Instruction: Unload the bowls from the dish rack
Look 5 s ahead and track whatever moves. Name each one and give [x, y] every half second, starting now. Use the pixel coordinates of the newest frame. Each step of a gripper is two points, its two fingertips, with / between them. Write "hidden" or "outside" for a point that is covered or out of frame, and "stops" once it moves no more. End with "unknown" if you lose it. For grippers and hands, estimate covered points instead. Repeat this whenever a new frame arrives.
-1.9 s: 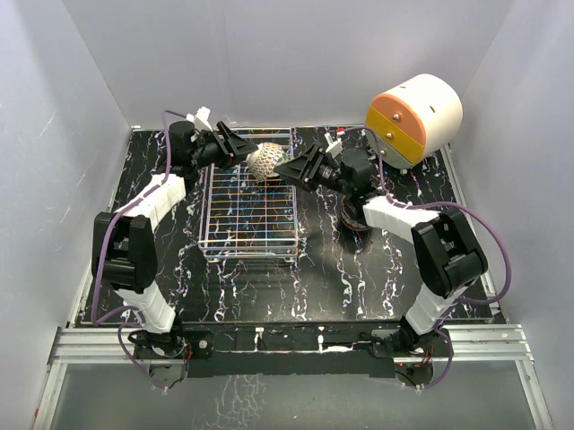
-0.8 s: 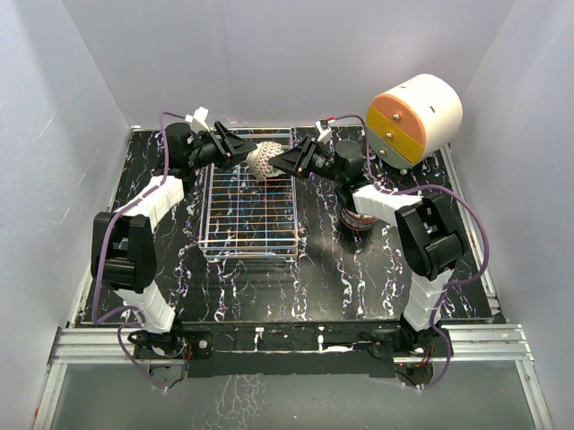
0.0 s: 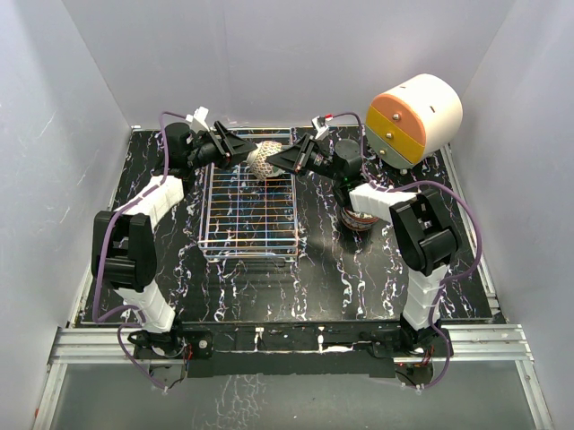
brown lattice-patterned bowl: [265, 159] [286, 159] [327, 175] [368, 201] [378, 203] [372, 198] [368, 201] [366, 205] stops
robot's left gripper: [251, 153]/[256, 146] [247, 153]/[253, 143] [245, 154]/[253, 142] [243, 157]/[253, 145] [243, 160]/[253, 147] [242, 159]/[252, 147] [242, 162]/[252, 149] [241, 162]/[250, 149] [241, 162]/[250, 149] [240, 164]/[250, 150] [242, 166]/[263, 158]
robot's right gripper: [268, 158]/[268, 159] [282, 159]/[283, 159] [319, 175]/[320, 175] [355, 197]/[356, 197] [360, 200]/[362, 200] [356, 190]/[357, 190] [351, 201]/[352, 201] [349, 206]/[350, 205] [347, 207]/[354, 204] [343, 187]/[351, 185] [335, 192]/[342, 191]

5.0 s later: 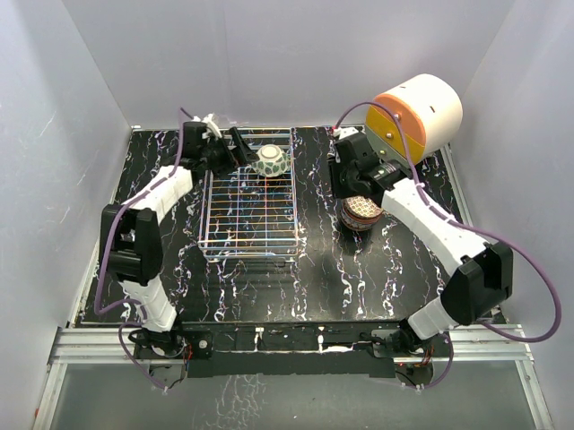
robot's left gripper: [240, 166]/[259, 157] [259, 156]/[286, 157] [254, 158]/[280, 162] [262, 145]/[288, 149] [266, 147]/[284, 150] [269, 146]/[282, 148] [254, 148]/[259, 147] [245, 157]/[267, 155] [262, 153]/[286, 157] [257, 158]/[283, 164] [258, 159]/[281, 164]
robot's right gripper: [334, 190]/[342, 189] [336, 198]/[357, 195] [343, 201]/[364, 198] [343, 202]/[364, 199] [342, 203]/[364, 200] [342, 203]/[363, 201] [339, 204]/[360, 201] stops

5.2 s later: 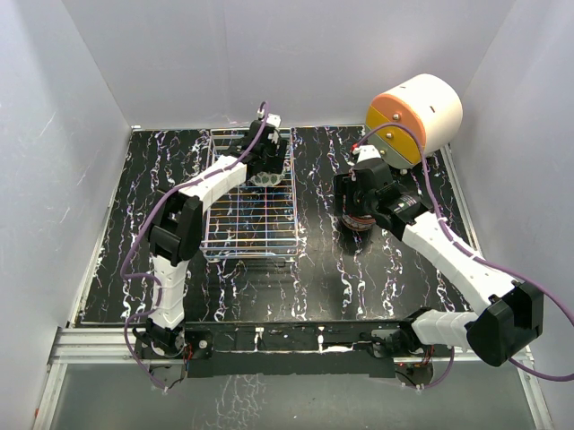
robot's left gripper: [259, 159]/[279, 164] [265, 162]/[274, 165] [258, 151]/[283, 156] [258, 148]/[284, 152] [262, 149]/[284, 153] [265, 148]/[284, 151] [266, 147]/[283, 150] [268, 147]/[281, 149] [262, 149]/[276, 151] [255, 148]/[269, 149] [238, 155]/[251, 152]
robot's right gripper: [335, 204]/[356, 201] [336, 205]/[356, 203] [336, 205]/[356, 203] [337, 209]/[358, 206] [337, 211]/[358, 208] [337, 211]/[358, 208] [337, 211]/[358, 208] [337, 211]/[358, 208] [336, 211]/[357, 208] [330, 212]/[350, 209] [298, 192]/[314, 190]

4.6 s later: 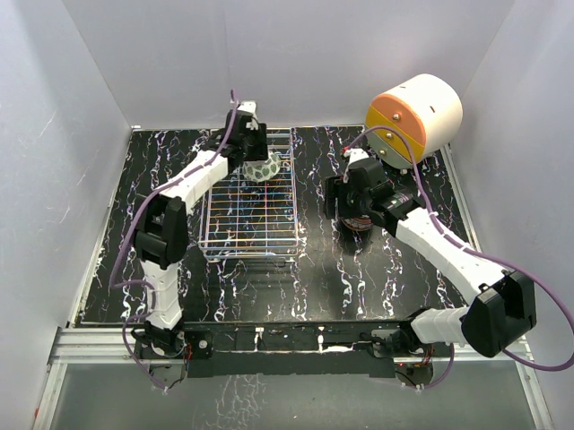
green leaf-patterned bowl: [262, 167] [257, 169] [255, 165] [256, 160] [259, 156] [260, 158] [262, 159] [263, 161] [269, 162] [283, 162] [344, 160]
robot's left gripper: [252, 150]/[266, 150] [240, 158]/[252, 155] [241, 155]/[251, 149] [243, 153]/[251, 146] [246, 148]/[252, 140] [248, 153]/[254, 145] [249, 153]/[255, 145] [251, 155]/[256, 147] [251, 158]/[258, 144] [234, 158]/[249, 145] [226, 165]/[245, 154]
robot's right gripper: [324, 209]/[344, 206] [288, 187]/[303, 186] [271, 171]/[280, 173] [272, 164]/[280, 169] [270, 166]/[278, 172] [264, 168]/[271, 173] [262, 159]/[267, 163] [264, 162]/[264, 162] [265, 165]/[265, 165] [277, 161]/[277, 161] [337, 165]/[338, 165]

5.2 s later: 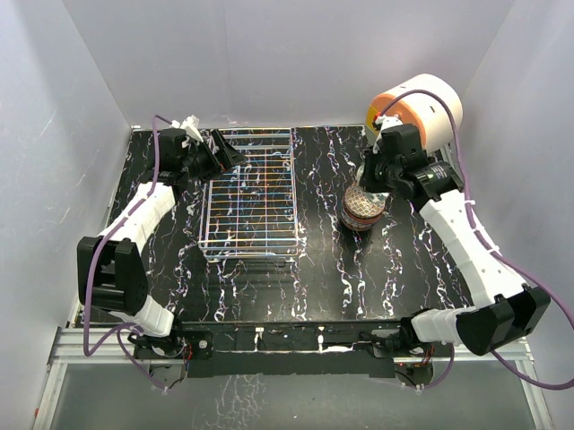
green leaf-patterned bowl: [374, 183] [383, 196] [379, 201] [374, 199] [370, 199] stops
robot's left gripper: [227, 168]/[246, 158] [228, 170]/[247, 159] [229, 173]/[248, 162] [229, 174]/[248, 163] [229, 174]/[248, 163] [229, 174]/[247, 163] [210, 162]/[235, 157] [180, 176]/[210, 169] [173, 183]/[203, 174] [175, 185]/[205, 176] [179, 184]/[208, 176]
robot's right gripper: [361, 182]/[362, 182] [370, 197]/[371, 197] [363, 199]/[364, 199] [357, 197]/[358, 196] [350, 198]/[356, 196] [349, 187]/[356, 186] [328, 192]/[338, 191] [339, 188]/[350, 187] [390, 170]/[413, 178] [421, 192]/[435, 203] [414, 209]/[419, 214]

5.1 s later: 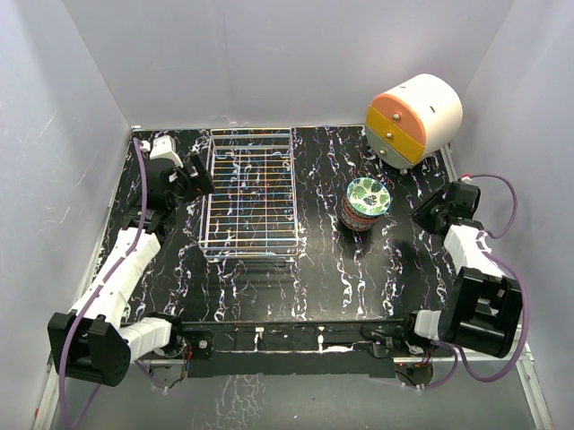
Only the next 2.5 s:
robot's left gripper: [183, 183]/[212, 176] [258, 173]/[287, 176] [305, 189]/[329, 189] [296, 199]/[324, 200] [268, 183]/[299, 184] [261, 186]/[292, 187]
robot's right gripper: [410, 212]/[414, 217] [399, 215]/[403, 220] [396, 218]/[400, 223] [395, 211]/[411, 226] [399, 209]/[417, 224] [402, 210]/[420, 225]

